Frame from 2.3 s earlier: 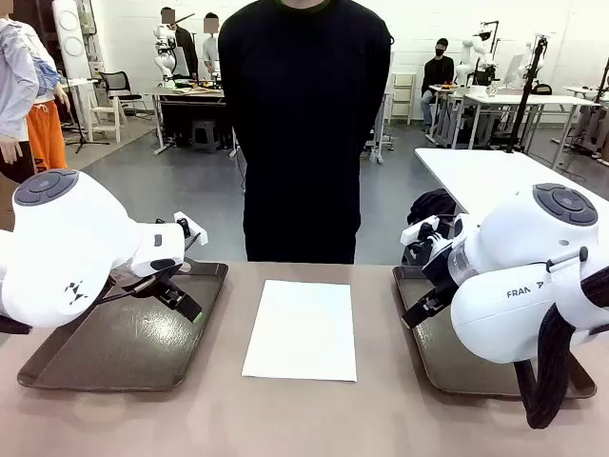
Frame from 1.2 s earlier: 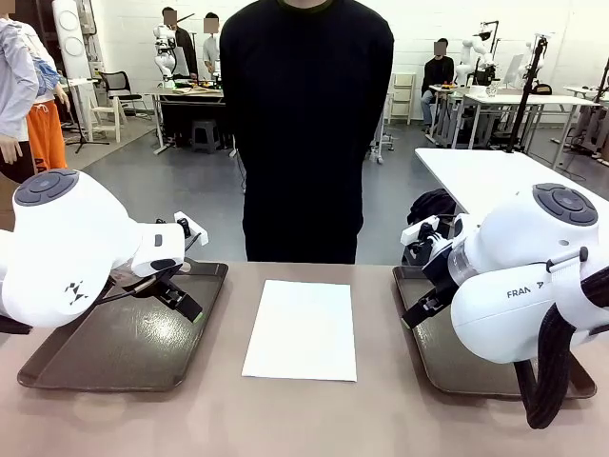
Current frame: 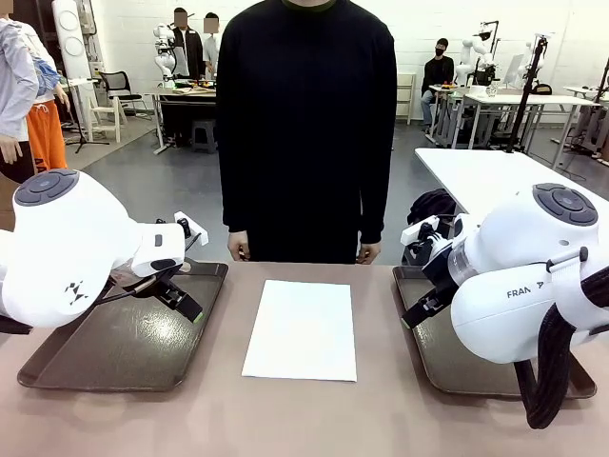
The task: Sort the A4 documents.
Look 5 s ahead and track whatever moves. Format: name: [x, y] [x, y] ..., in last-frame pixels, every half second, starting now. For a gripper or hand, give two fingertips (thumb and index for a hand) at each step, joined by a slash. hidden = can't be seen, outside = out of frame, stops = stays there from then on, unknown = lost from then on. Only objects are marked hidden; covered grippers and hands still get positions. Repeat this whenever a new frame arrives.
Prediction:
hand on the left: [247, 257]/[239, 260] [248, 257]/[240, 260] [249, 256]/[241, 260] [248, 256]/[241, 260] [249, 256]/[241, 260] [249, 256]/[241, 260] [250, 255]/[242, 260] [250, 253]/[244, 260] [267, 271]/[253, 277] [281, 287]/[261, 291] [277, 286]/[264, 285]
hand on the right: [360, 260]/[366, 263] [358, 260]/[364, 263] [356, 260]/[363, 263] [354, 260]/[361, 263] [355, 260]/[361, 263] [355, 260]/[361, 263] [353, 259]/[359, 263] [352, 258]/[357, 263] [346, 264]/[354, 277] [340, 269]/[350, 288] [342, 273]/[351, 288]
robot's left gripper: [197, 318]/[167, 295] [185, 293]/[154, 277] [144, 248]/[120, 234] [121, 247]/[103, 230] [103, 240]/[84, 223] stops
robot's right gripper: [438, 302]/[406, 323] [452, 288]/[419, 306] [511, 253]/[481, 264] [560, 228]/[532, 239] [570, 229]/[542, 242] stops

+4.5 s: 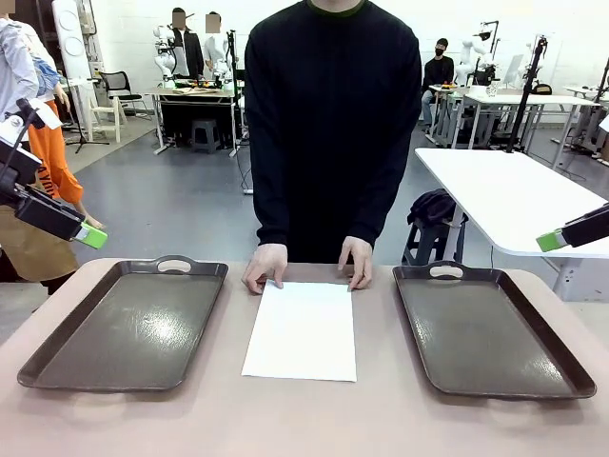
white A4 sheet: [304, 328] [308, 328] [306, 328] [304, 304] [301, 281] [299, 258] [300, 253] [308, 242] [306, 237] [306, 234] [311, 232]
hand on the left: [281, 287]/[261, 291] [277, 286]/[264, 285] [274, 285]/[264, 286] [268, 272]/[257, 274] [261, 259]/[251, 261] [255, 246]/[245, 249] [260, 237]/[249, 240] [270, 230]/[259, 233] [194, 251]/[168, 263] [149, 263]/[116, 281] [159, 262]/[128, 280]
hand on the right: [340, 269]/[350, 288] [342, 273]/[351, 288] [339, 274]/[350, 287] [335, 262]/[346, 271] [331, 249]/[343, 255] [327, 236]/[339, 240] [327, 235]/[342, 238] [336, 231]/[350, 234] [336, 228]/[350, 230] [338, 225]/[352, 227] [344, 224]/[358, 225]

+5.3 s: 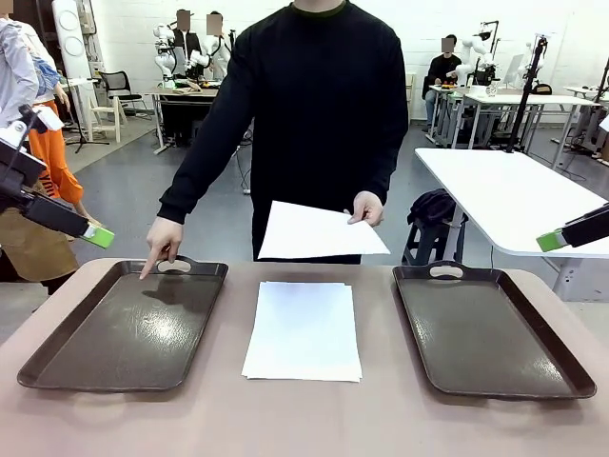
robot's left gripper: [107, 242]/[88, 229] [170, 236]/[146, 247] [230, 213]/[213, 241] [260, 215]/[244, 244] [280, 219]/[268, 254] [287, 216]/[277, 253] [291, 216]/[285, 241] [287, 223]/[286, 229] stops

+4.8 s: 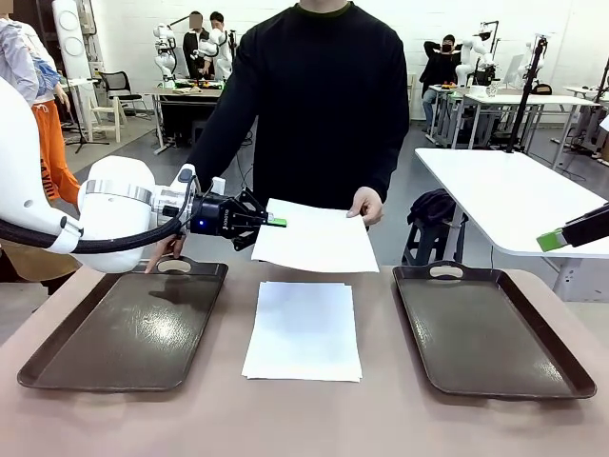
white A4 sheet: [314, 235] [316, 238] [301, 241] [295, 249] [266, 248] [207, 266] [191, 281] [176, 298] [163, 311] [147, 314] [146, 318]
hand on the left: [176, 257]/[147, 272] [178, 257]/[148, 273] [176, 256]/[145, 272] [177, 257]/[147, 273] [176, 255]/[147, 271] [173, 254]/[144, 268] [174, 252]/[148, 267] [175, 251]/[153, 264] [175, 250]/[155, 260] [174, 251]/[154, 257] [174, 250]/[150, 258]
hand on the right: [348, 216]/[362, 220] [354, 215]/[362, 219] [353, 233]/[361, 236] [361, 252]/[367, 254] [358, 260]/[363, 262] stops
robot's left gripper: [286, 226]/[286, 227] [286, 226]/[286, 227] [286, 226]/[286, 227] [286, 226]/[286, 227] [255, 221]/[255, 222] [206, 237]/[206, 238] [194, 251]/[193, 251] [164, 275]/[164, 275] [143, 286]/[142, 286] [129, 286]/[129, 286] [129, 296]/[129, 296]

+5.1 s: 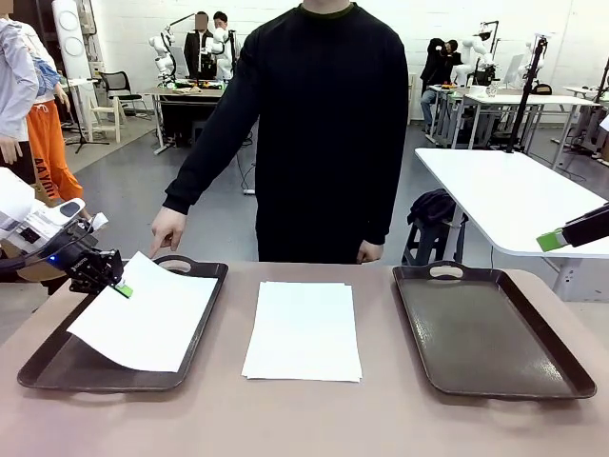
hand on the left: [174, 249]/[149, 258] [166, 248]/[146, 257] [233, 243]/[226, 248] [241, 247]/[234, 252] [249, 252]/[242, 256] [255, 255]/[248, 259] stops
robot's left gripper: [128, 296]/[128, 296] [134, 294]/[123, 301] [129, 286]/[100, 300] [129, 282]/[97, 297] [128, 282]/[97, 296] [129, 282]/[98, 296] [129, 282]/[98, 296] [129, 249]/[97, 252] [130, 204]/[109, 198] [98, 184]/[83, 170] [96, 197]/[79, 184]

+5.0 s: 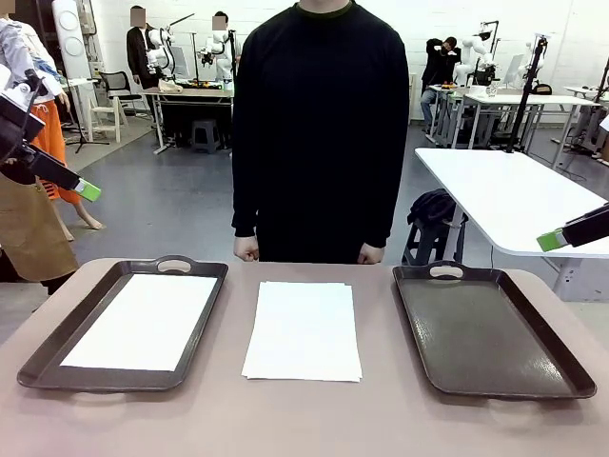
white A4 sheet: [304, 329] [304, 329] [304, 329] [304, 329] [304, 329] [304, 329] [297, 296] [285, 250] [285, 238] [290, 236] [294, 234]
hand on the left: [256, 256]/[249, 260] [256, 257]/[249, 260] [255, 257]/[247, 260] [267, 271]/[248, 281] [273, 280]/[253, 288] [273, 287]/[262, 285] [253, 259]/[248, 258] [245, 229]/[239, 232] [251, 221]/[244, 225] [256, 219]/[248, 224] [260, 217]/[253, 222]
hand on the right: [360, 261]/[365, 263] [360, 261]/[365, 263] [360, 261]/[365, 264] [346, 272]/[359, 281] [338, 277]/[353, 292] [333, 276]/[347, 297] [329, 258]/[348, 269] [318, 233]/[331, 237] [324, 227]/[337, 229] [328, 225]/[342, 228] [333, 223]/[346, 226]

